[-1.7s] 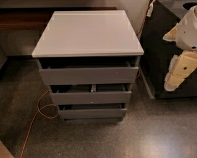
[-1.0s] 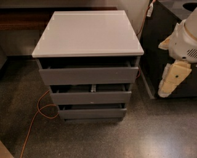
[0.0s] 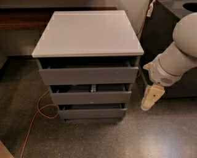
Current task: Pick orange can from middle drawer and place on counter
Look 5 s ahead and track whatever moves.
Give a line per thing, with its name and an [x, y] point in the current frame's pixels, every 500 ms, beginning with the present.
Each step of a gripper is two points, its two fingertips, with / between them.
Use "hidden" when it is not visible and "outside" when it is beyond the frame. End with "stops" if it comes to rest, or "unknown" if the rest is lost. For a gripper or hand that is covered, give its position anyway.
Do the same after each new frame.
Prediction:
robot gripper with tan fingers: [144, 109]/[144, 67] [140, 110]/[140, 69] [135, 110]/[135, 72] [129, 109]/[130, 75] [123, 109]/[124, 79] [120, 110]/[120, 82] [116, 111]/[116, 85] [113, 112]/[113, 87] [112, 111]/[113, 86] [111, 109]/[112, 85] [110, 105]/[111, 87]

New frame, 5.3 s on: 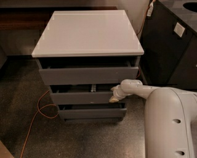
gray drawer: [91, 91] [91, 92] [91, 94] [91, 96] stops
robot gripper with tan fingers: [110, 101]/[111, 89] [111, 99]/[111, 92] [111, 101]/[111, 95] [111, 103]/[111, 98] [110, 106]/[110, 101] [110, 106]/[110, 101] [110, 106]/[110, 101] [109, 107]/[110, 99] [108, 111]/[109, 93] [108, 110]/[110, 89] [107, 107]/[108, 95]

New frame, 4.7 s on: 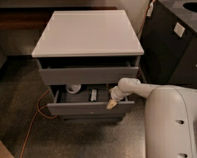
orange can: [109, 81] [109, 80] [109, 80] [109, 81] [109, 83] [109, 83] [109, 84] [109, 85] [109, 85] [109, 87] [109, 88]
gray drawer: [91, 98] [91, 97] [91, 97] [91, 98] [91, 99] [91, 100] [91, 100] [91, 101] [91, 102] [91, 103] [91, 104]
robot gripper with tan fingers: [108, 108]/[110, 90] [107, 107]/[108, 97] [106, 106]/[107, 99] [106, 107]/[106, 100] [105, 109]/[106, 104] [105, 109]/[105, 104] [105, 111]/[105, 106] [105, 112]/[105, 107] [105, 113]/[105, 108] [105, 114]/[105, 110] [105, 117]/[105, 113]

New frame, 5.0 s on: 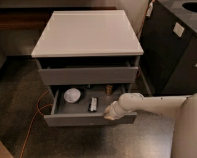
robot gripper with tan fingers: [105, 117]/[105, 113] [105, 117]/[105, 113] [104, 119]/[105, 113] [104, 122]/[105, 114] [104, 124]/[105, 114] [102, 137]/[104, 115] [102, 139]/[106, 107] [102, 129]/[109, 101] [101, 121]/[111, 96] [100, 115]/[112, 92] [101, 110]/[115, 89]

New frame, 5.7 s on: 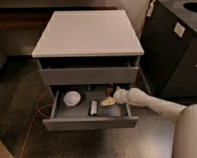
orange can: [110, 91] [110, 91] [110, 91] [108, 92] [107, 91] [106, 92] [102, 95] [97, 100] [93, 105] [91, 102] [89, 97]
robot gripper with tan fingers: [102, 104]/[118, 86] [101, 101]/[117, 85] [101, 99]/[118, 84] [103, 95]/[114, 86] [104, 92]/[112, 86] [102, 93]/[110, 87] [99, 96]/[106, 89] [95, 102]/[101, 94] [91, 107]/[97, 97] [89, 105]/[94, 94] [87, 101]/[92, 89]

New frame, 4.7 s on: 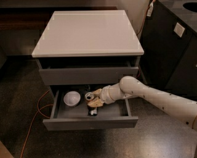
orange can: [90, 101] [89, 95] [87, 93] [87, 91] [86, 86] [82, 72] [79, 57] [78, 40] [81, 33] [83, 29] [85, 32]
robot gripper with tan fingers: [88, 104]/[93, 93] [87, 99]/[91, 87] [86, 96]/[90, 84] [86, 95]/[89, 82] [84, 89]/[88, 76] [81, 75]/[85, 62] [77, 60]/[81, 46] [75, 41]/[81, 29] [78, 33]/[84, 23] [80, 28]/[86, 20] [81, 31]/[87, 23]

